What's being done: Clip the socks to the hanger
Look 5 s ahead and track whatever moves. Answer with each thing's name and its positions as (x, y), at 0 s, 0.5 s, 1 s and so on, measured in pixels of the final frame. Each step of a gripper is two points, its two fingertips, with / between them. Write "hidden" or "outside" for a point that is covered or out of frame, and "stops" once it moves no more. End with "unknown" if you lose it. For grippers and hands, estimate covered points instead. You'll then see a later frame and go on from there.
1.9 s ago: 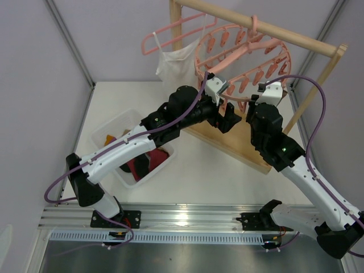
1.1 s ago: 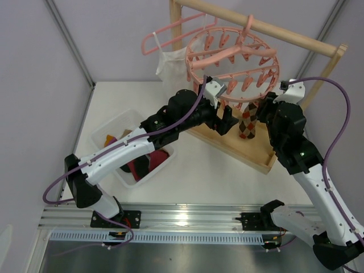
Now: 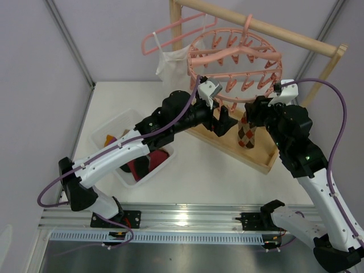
pink round clip hanger: (235, 65) (236, 66) (236, 66) (236, 66) (233, 63) (230, 61) (234, 61) stops
argyle patterned sock: (248, 127) (250, 125) (252, 122) (253, 120) (251, 118) (252, 117) (254, 123) (249, 122) (254, 121) stops
robot's left gripper: (221, 105)/(237, 121) (215, 108)/(231, 123) (179, 115)/(198, 126) (148, 128)/(168, 136) (141, 130)/(162, 137) stops
robot's right gripper: (246, 104)/(259, 103) (243, 110)/(256, 107) (240, 112)/(259, 107) (231, 112)/(248, 105) (229, 109)/(246, 103) (225, 109)/(241, 102) (224, 109)/(239, 102) (226, 107)/(243, 100) stops

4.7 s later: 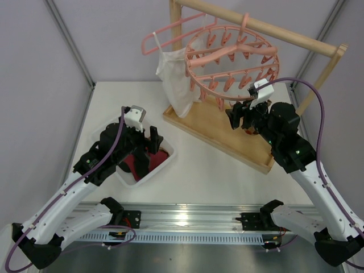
robot's left gripper: (142, 130)/(162, 137) (142, 130)/(162, 137) (143, 131)/(163, 138) (145, 132)/(164, 140) (146, 131)/(164, 139) (155, 132)/(172, 141) (193, 128)/(207, 139) (210, 111)/(222, 125) (217, 105)/(228, 119) (220, 104)/(229, 116) (221, 105)/(229, 117)

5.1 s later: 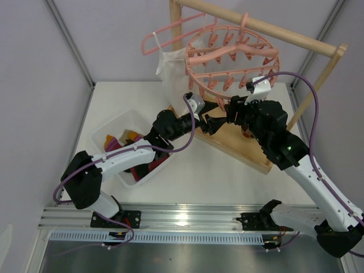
robot's left gripper: (221, 105)/(229, 117) (220, 105)/(229, 118) (221, 107)/(230, 120) (221, 107)/(230, 120) (213, 105)/(226, 123) (178, 115)/(195, 124) (130, 138)/(147, 130) (130, 135)/(142, 128) (130, 138)/(138, 134) (132, 138)/(132, 137) (132, 120)/(132, 120)
robot's right gripper: (226, 105)/(241, 102) (226, 105)/(240, 102) (229, 102)/(239, 100) (231, 101)/(238, 100) (233, 101)/(240, 100) (233, 102)/(239, 102) (234, 104)/(239, 104) stops

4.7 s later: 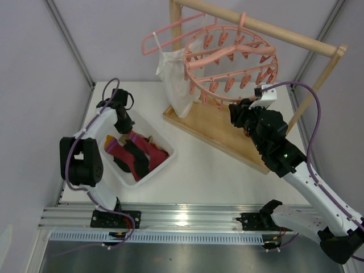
maroon sock with purple toe and orange cuff: (147, 148) (151, 142) (194, 141) (204, 141) (213, 142) (220, 142) (221, 144) (222, 145) (222, 144) (223, 145) (224, 142)
robot's left gripper: (129, 132)/(129, 132) (145, 112)/(145, 112) (192, 114)/(192, 114) (220, 123)/(220, 123) (231, 125)/(231, 125) (232, 122)/(232, 123) (232, 121)/(232, 122) (232, 119)/(232, 119) (233, 119)/(233, 120) (233, 118)/(233, 118) (235, 115)/(235, 115)

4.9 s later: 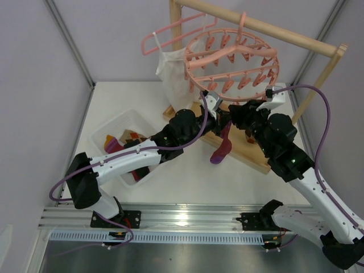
maroon sock with purple toe and orange cuff: (224, 140) (225, 151) (224, 150) (224, 151) (221, 145) (222, 148) (223, 155) (223, 154) (223, 150) (224, 150) (226, 152)
robot's left gripper: (234, 114)/(234, 114) (234, 126)/(234, 126) (232, 127)/(232, 127) (232, 125)/(232, 125) (229, 119)/(229, 119) (230, 127)/(230, 127) (232, 130)/(232, 130) (232, 128)/(232, 128) (233, 126)/(233, 126) (234, 124)/(234, 124) (235, 124)/(235, 124)

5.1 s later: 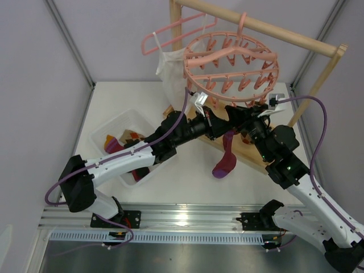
maroon sock with purple toe and orange cuff: (227, 153) (218, 154) (189, 151) (146, 147) (143, 154) stops
robot's left gripper: (234, 124)/(234, 124) (231, 122)/(231, 122) (181, 118)/(181, 118) (134, 127)/(137, 126) (169, 129)/(185, 131) (202, 121)/(216, 129) (219, 115)/(231, 125) (223, 117)/(231, 122) (224, 115)/(230, 118) (216, 112)/(230, 118) (179, 118)/(197, 123)

